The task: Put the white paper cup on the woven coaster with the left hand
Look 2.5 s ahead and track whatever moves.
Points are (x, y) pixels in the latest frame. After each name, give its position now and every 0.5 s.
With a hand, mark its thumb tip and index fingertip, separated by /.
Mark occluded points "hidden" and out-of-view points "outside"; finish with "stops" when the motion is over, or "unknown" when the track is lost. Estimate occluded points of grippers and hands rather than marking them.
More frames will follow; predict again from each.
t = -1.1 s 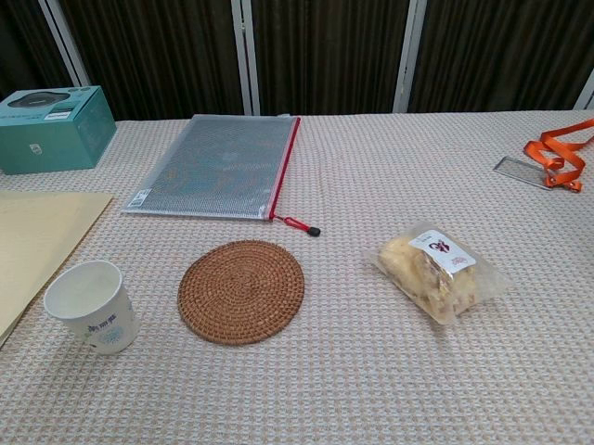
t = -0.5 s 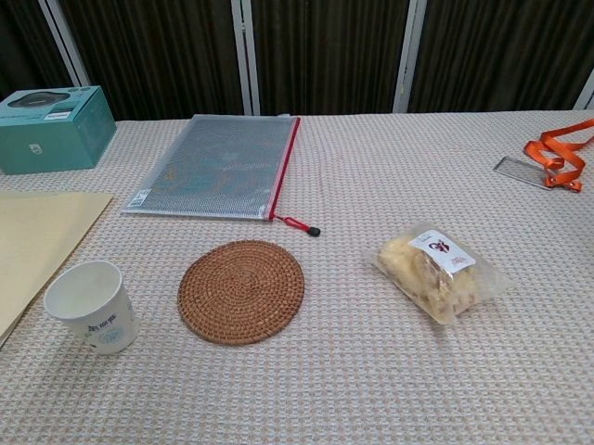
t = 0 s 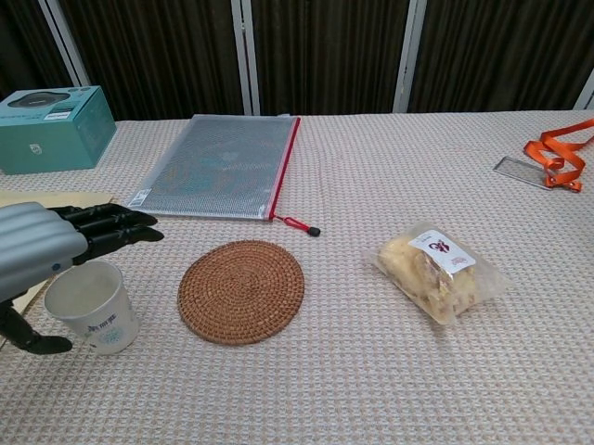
white paper cup: (93, 307) (101, 301) (143, 234) (213, 235) (226, 256) (226, 256)
left robot hand: (71, 345)/(162, 236) (101, 329)/(145, 274) (151, 262)/(181, 215) (216, 266)/(248, 218) (223, 286)/(264, 222) (203, 257)/(266, 150)

